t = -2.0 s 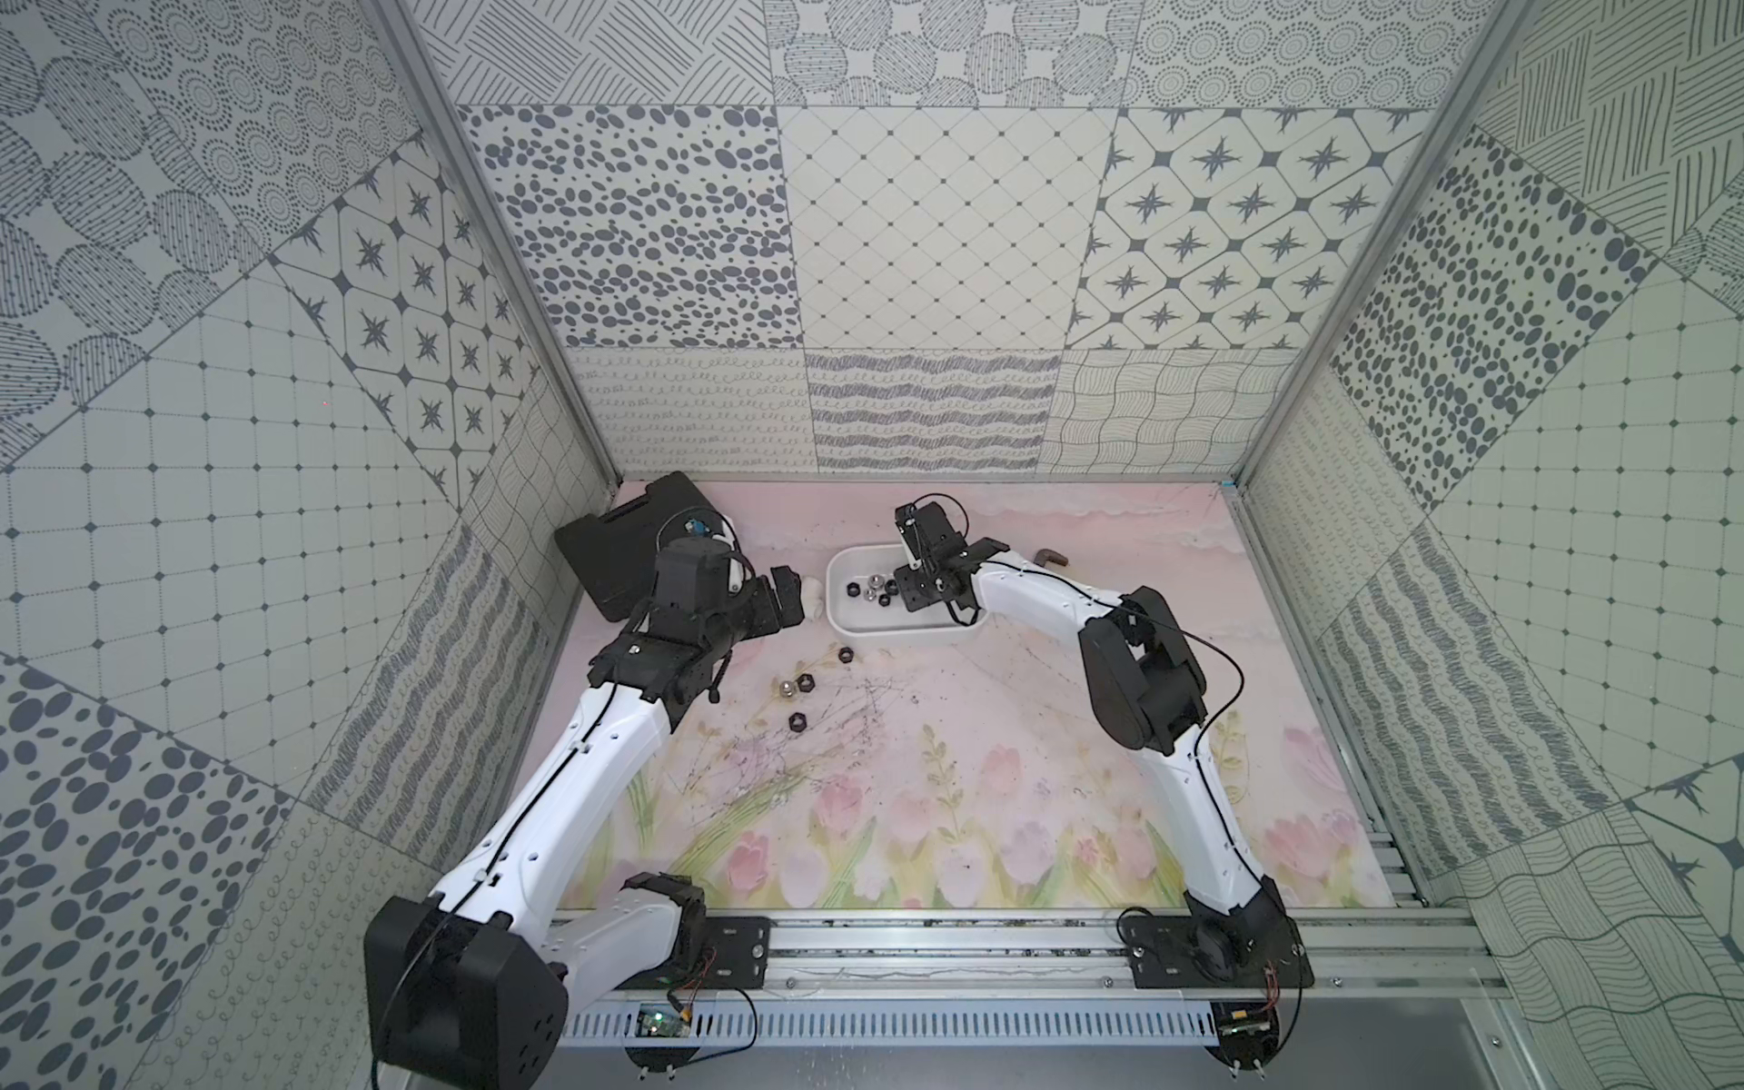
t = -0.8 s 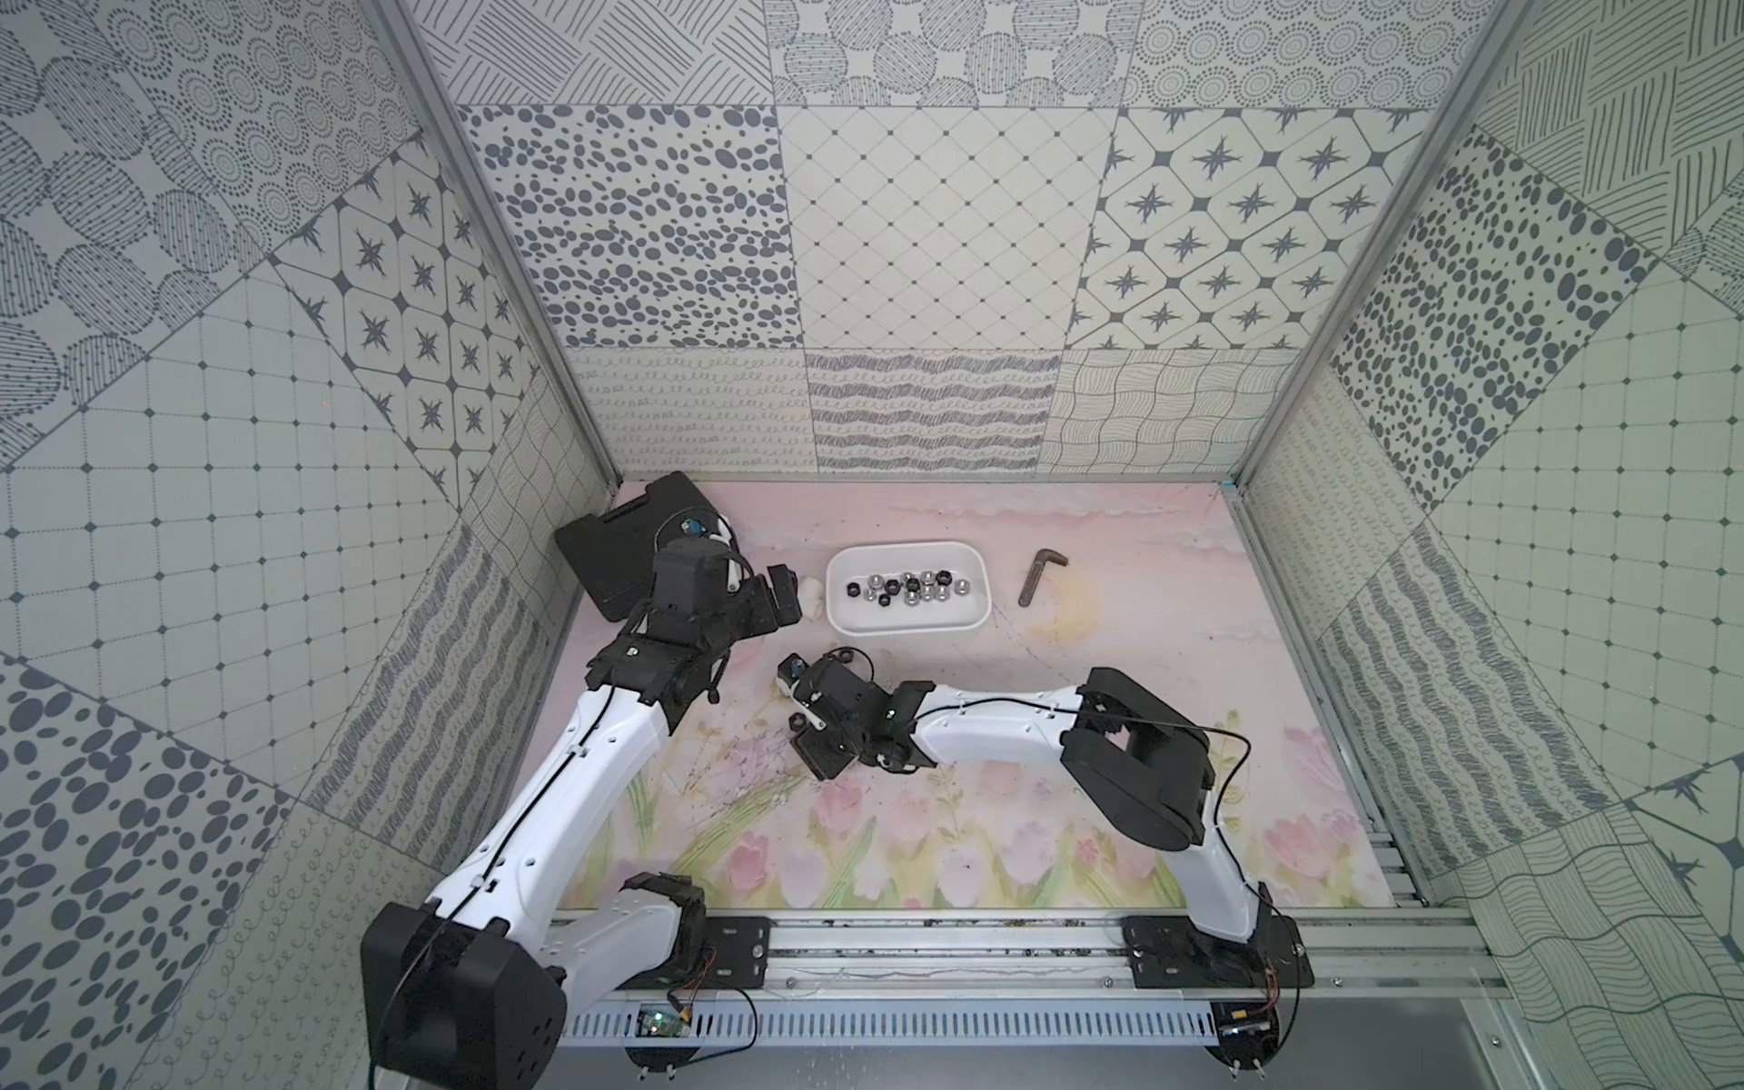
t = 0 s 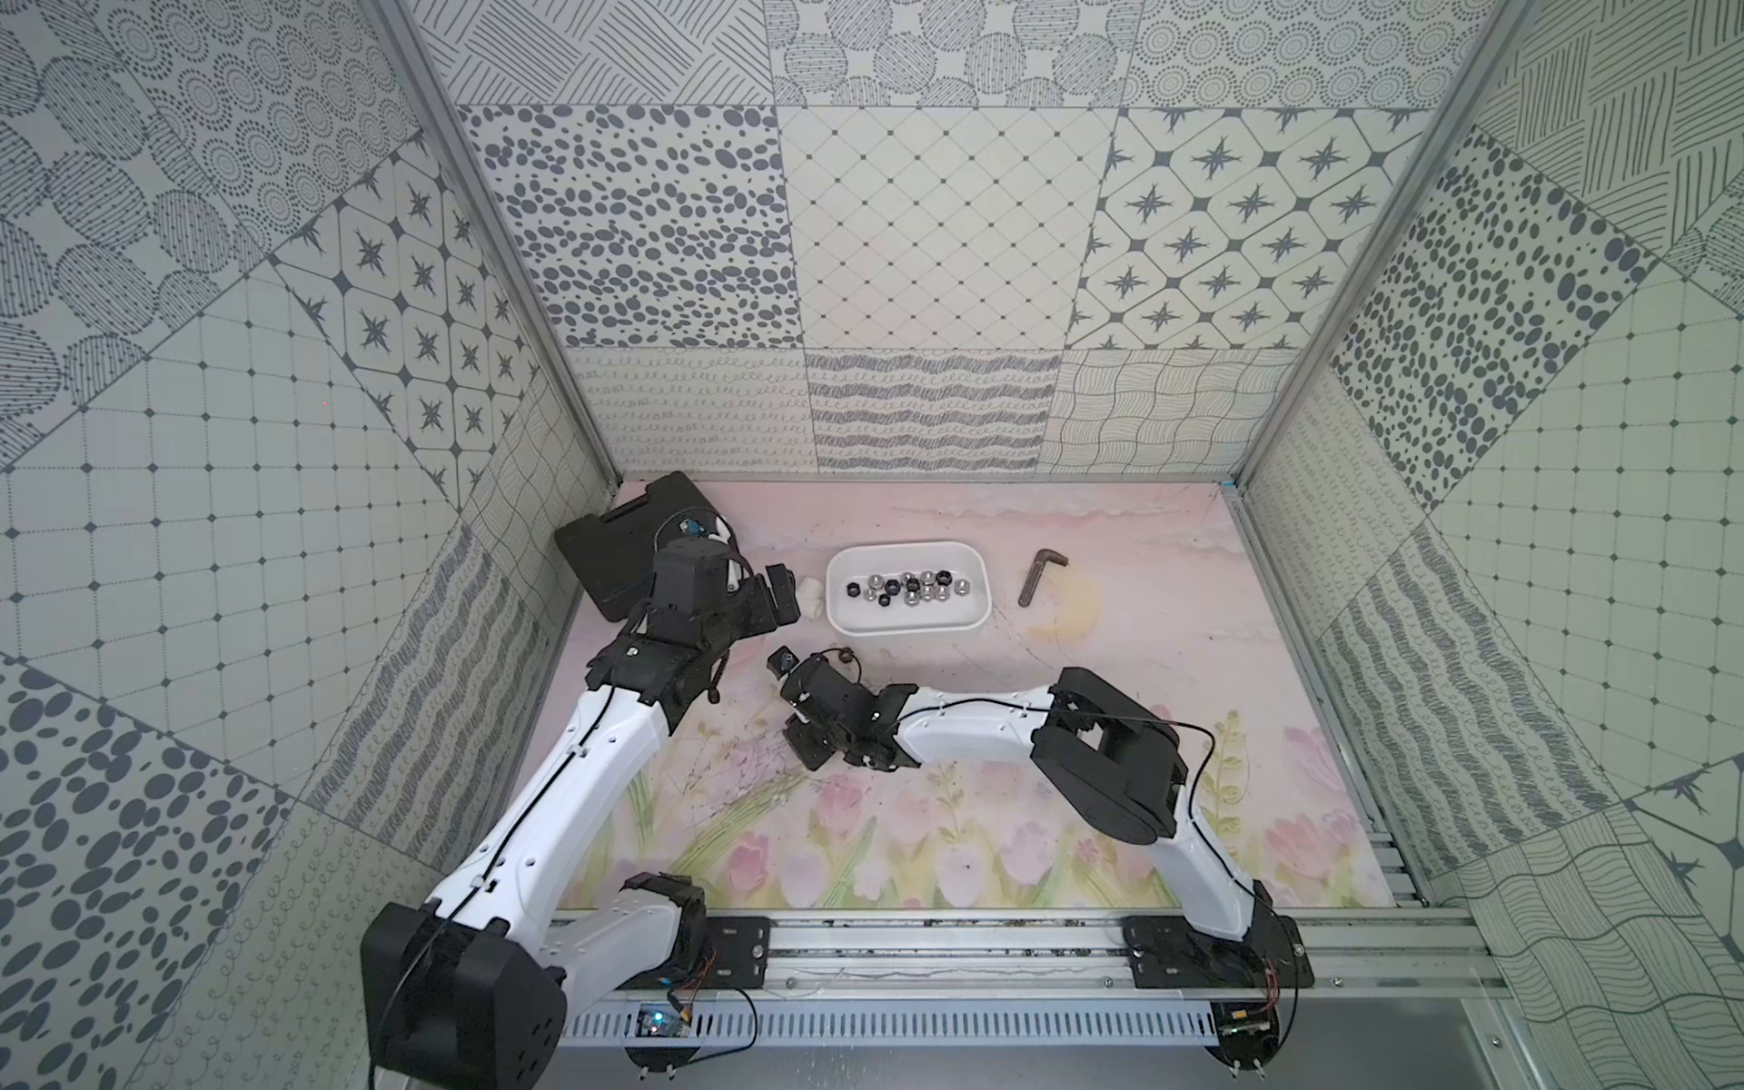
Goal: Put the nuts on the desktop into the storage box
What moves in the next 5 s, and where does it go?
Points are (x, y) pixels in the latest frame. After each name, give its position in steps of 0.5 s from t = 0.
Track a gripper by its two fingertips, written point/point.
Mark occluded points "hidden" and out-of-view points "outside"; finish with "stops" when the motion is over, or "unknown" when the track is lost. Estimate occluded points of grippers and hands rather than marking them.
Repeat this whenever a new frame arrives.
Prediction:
right gripper: (801, 733)/(790, 719) (878, 679)/(870, 666) (870, 636)/(864, 622) (860, 602)/(855, 589) (859, 595)/(854, 582) (862, 603)/(855, 584) (850, 648)/(837, 625) (823, 705)/(806, 683) (812, 698)/(799, 681) (816, 683)/(806, 669) (844, 647)/(835, 633)

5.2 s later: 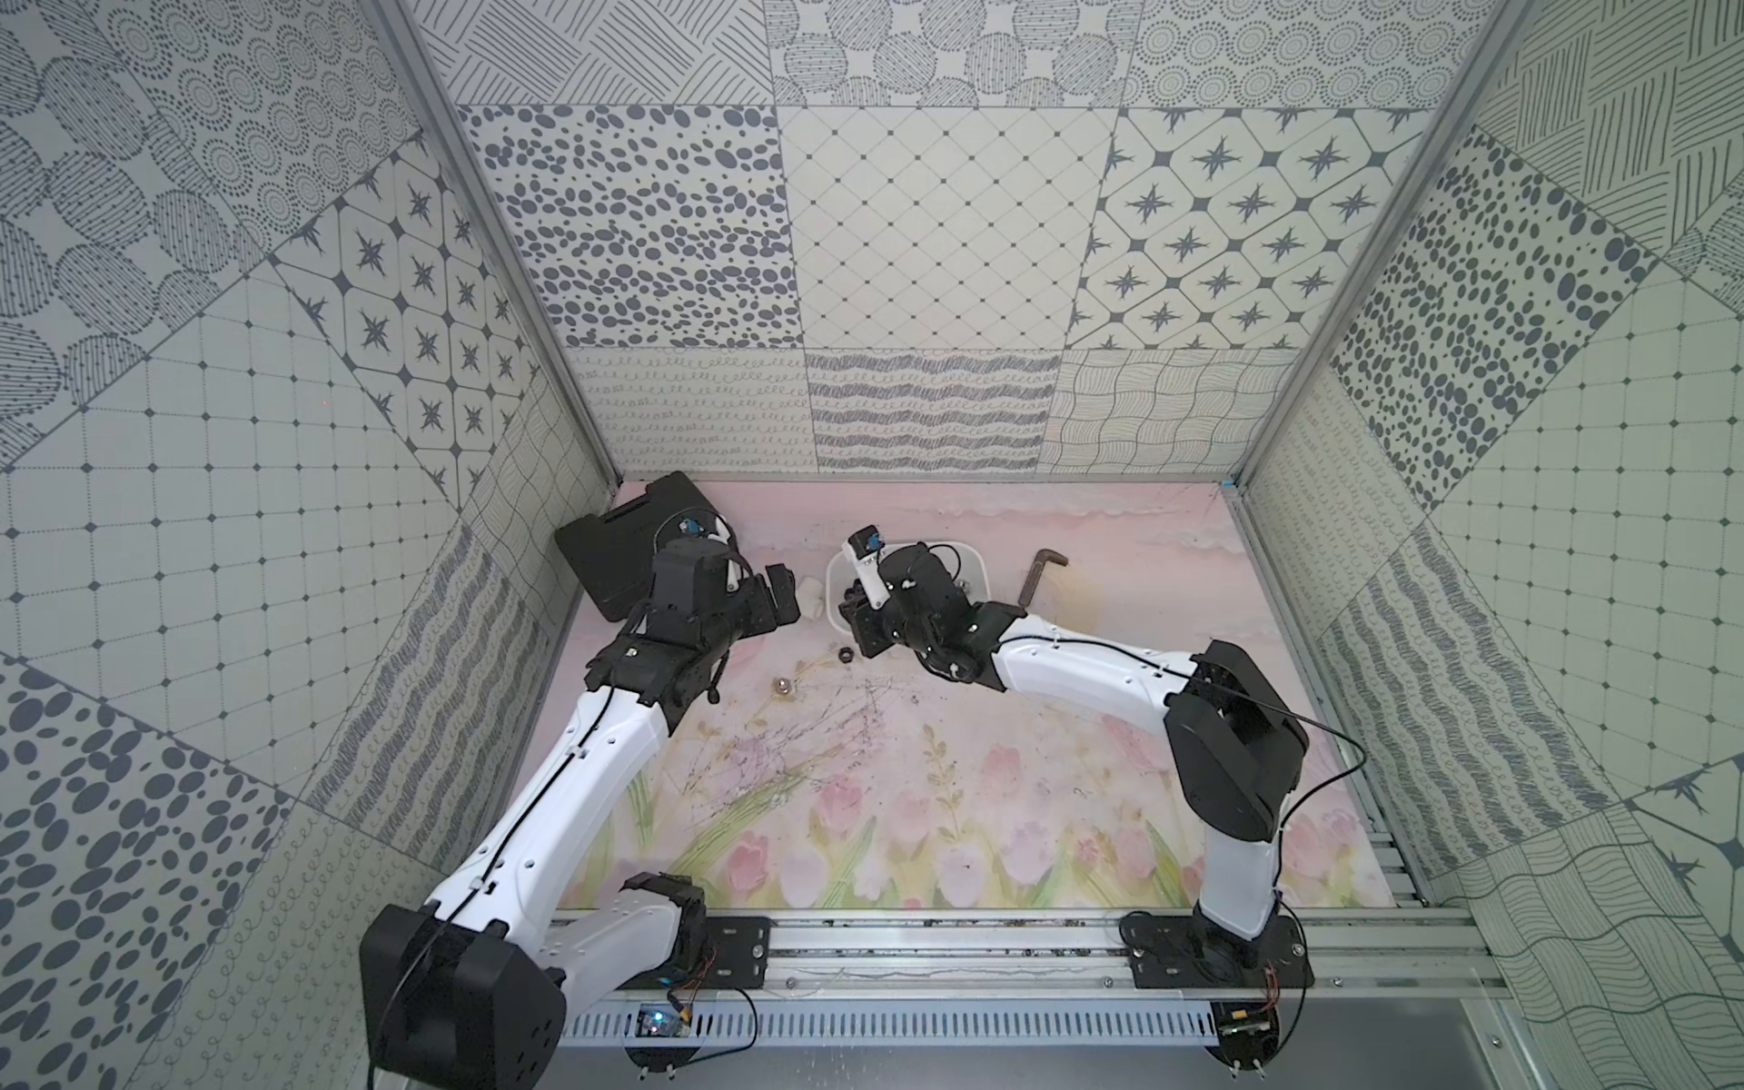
right gripper: (856, 632)/(847, 619) (886, 588)/(880, 574) (879, 593)/(872, 576) (882, 598)/(873, 578) (885, 606)/(874, 585) (847, 689)/(828, 665) (796, 719)/(777, 698) (782, 711)/(766, 689) (785, 703)/(774, 689) (847, 700)/(837, 687) (907, 590)/(901, 576)

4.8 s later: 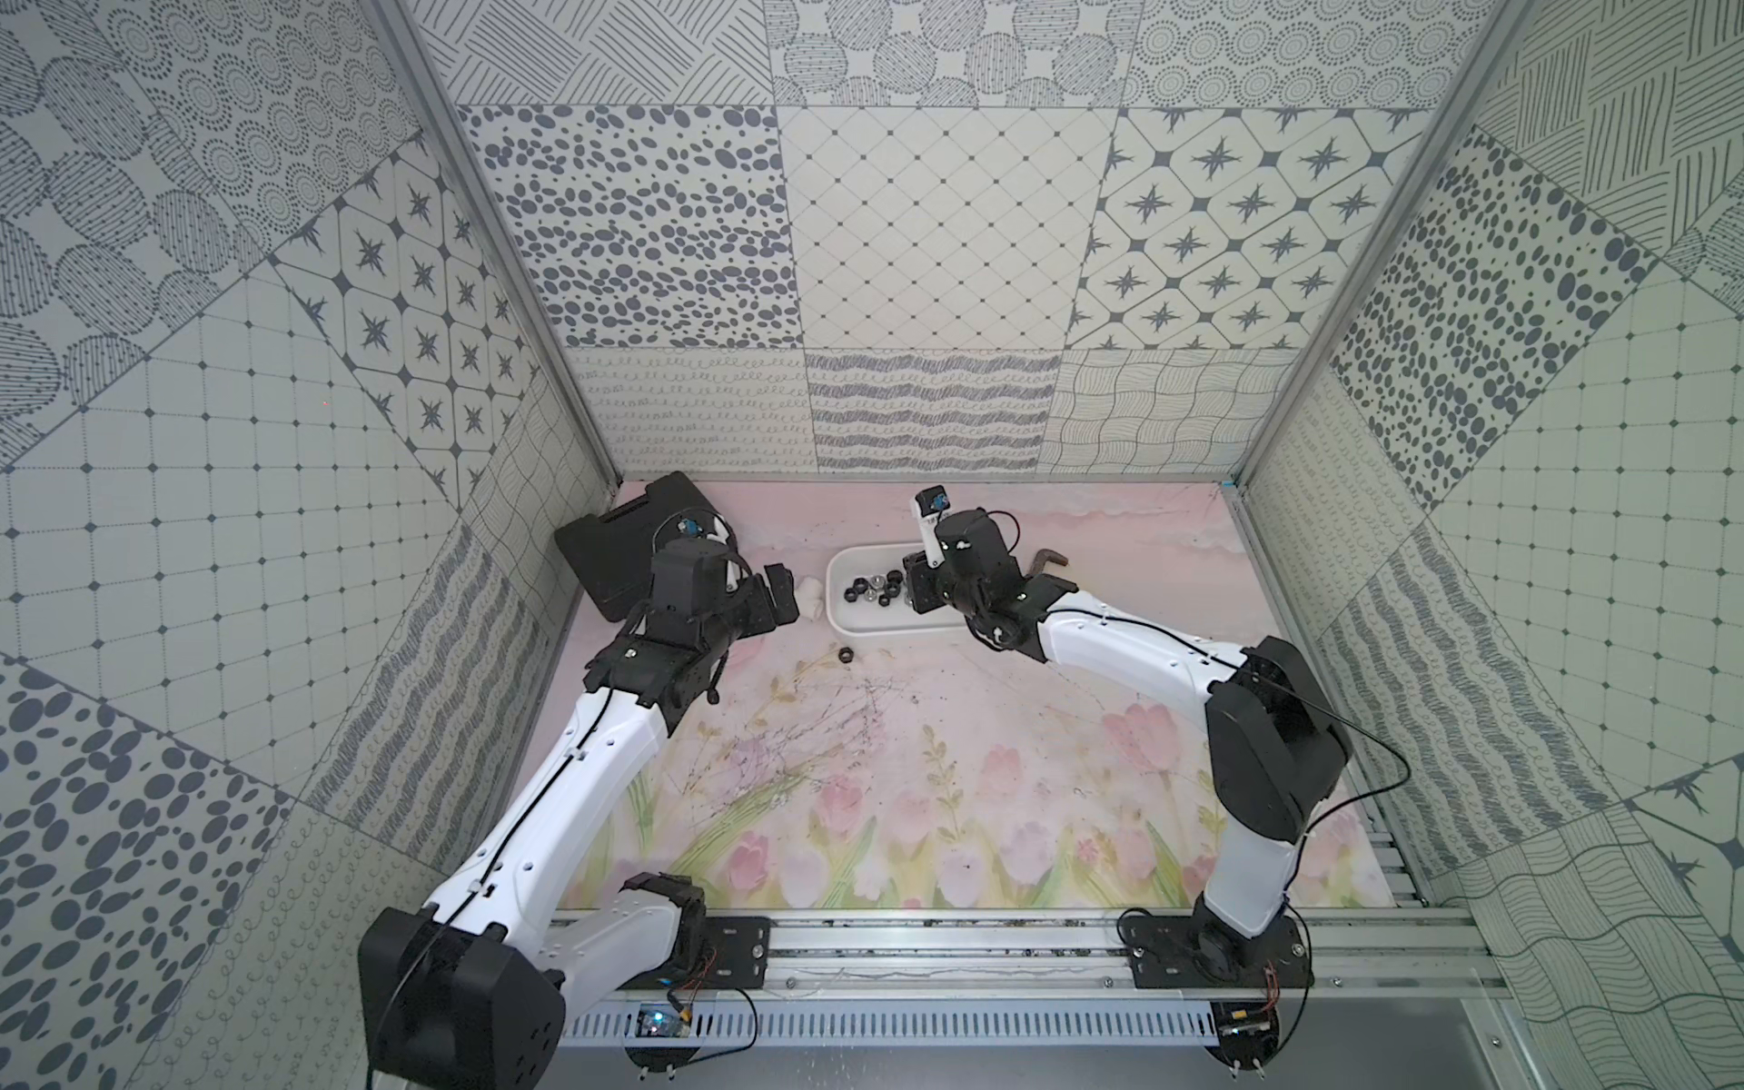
right gripper: (913, 589)/(907, 575) (895, 592)/(890, 579) (883, 594)/(876, 578) (895, 618)/(884, 594) (861, 685)/(846, 660) (850, 691)/(836, 668) (842, 679)/(828, 657) (838, 669)/(826, 653) (850, 666)/(839, 652) (879, 637)/(870, 623) (908, 609)/(901, 594)

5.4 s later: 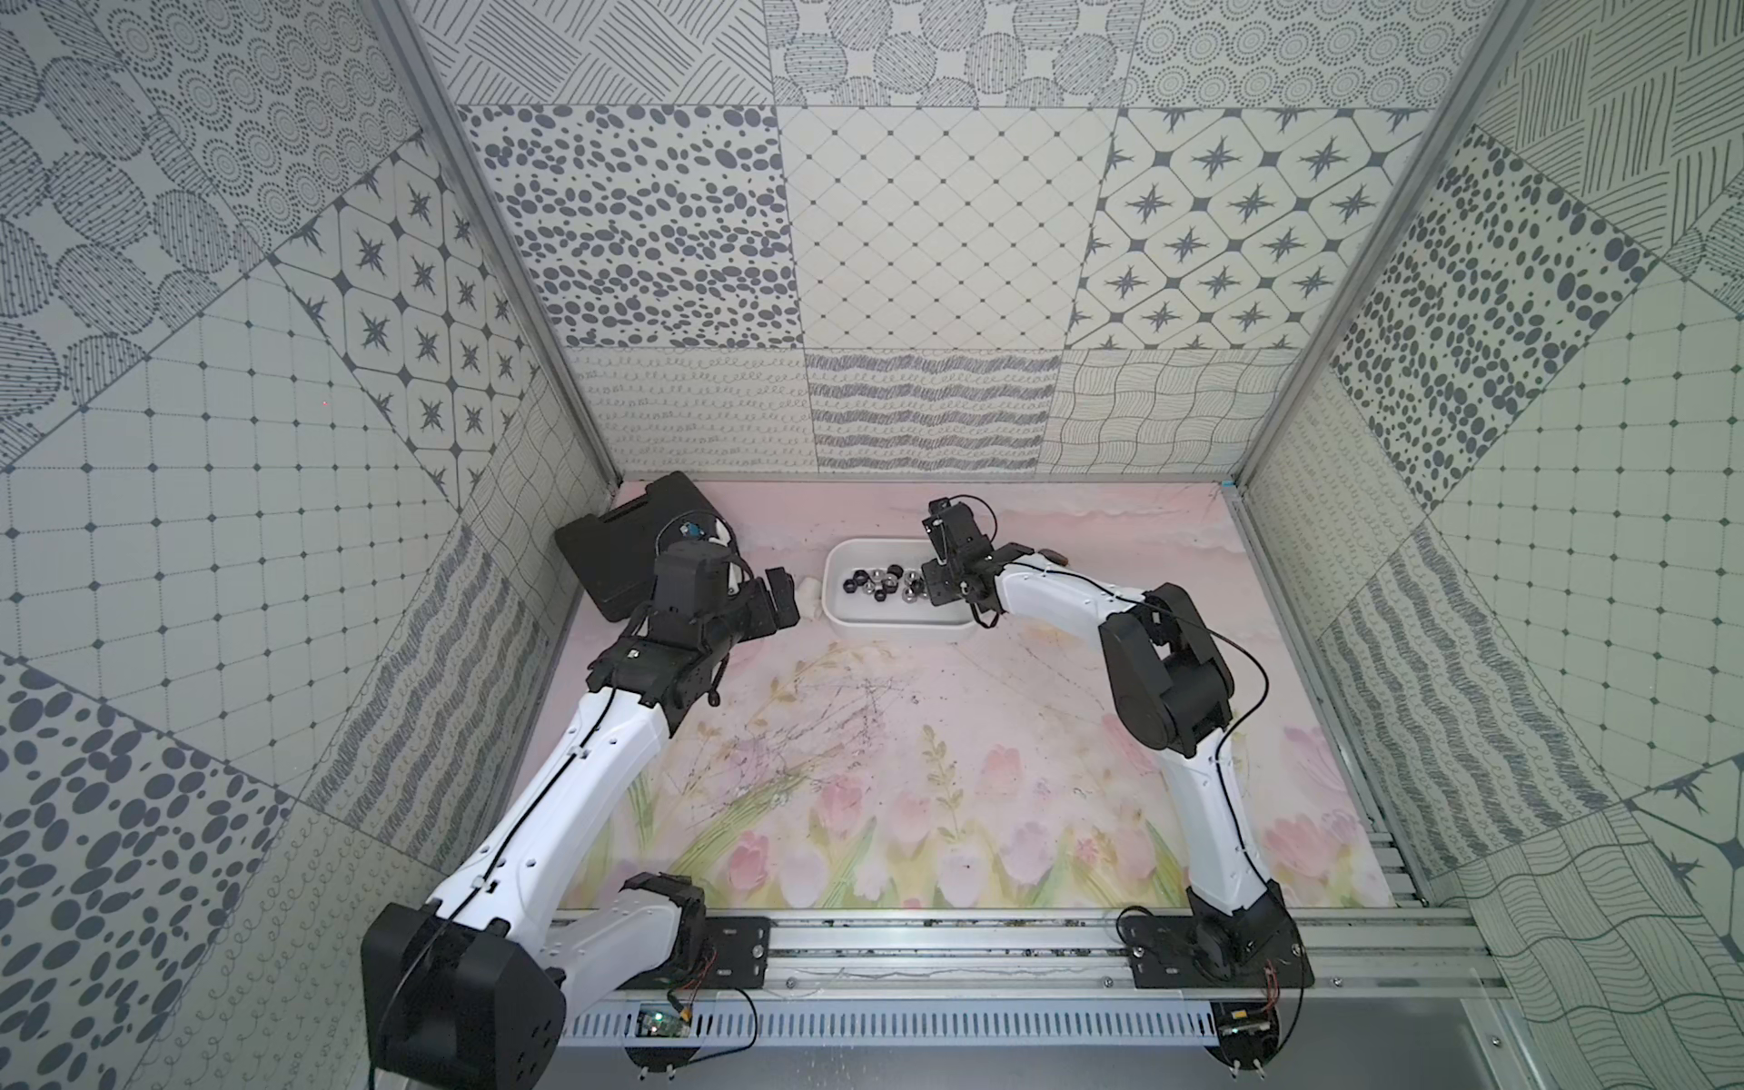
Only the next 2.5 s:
left gripper: (785, 575)/(796, 616) (783, 581)/(794, 624) (773, 606)/(782, 648) (758, 643)/(763, 684) (770, 653)/(776, 692) (774, 638)/(779, 679)
right gripper: (929, 589)/(924, 572) (937, 591)/(930, 566) (998, 615)/(994, 582) (1095, 654)/(1098, 613) (1121, 649)/(1129, 611) (1112, 679)/(1117, 638)

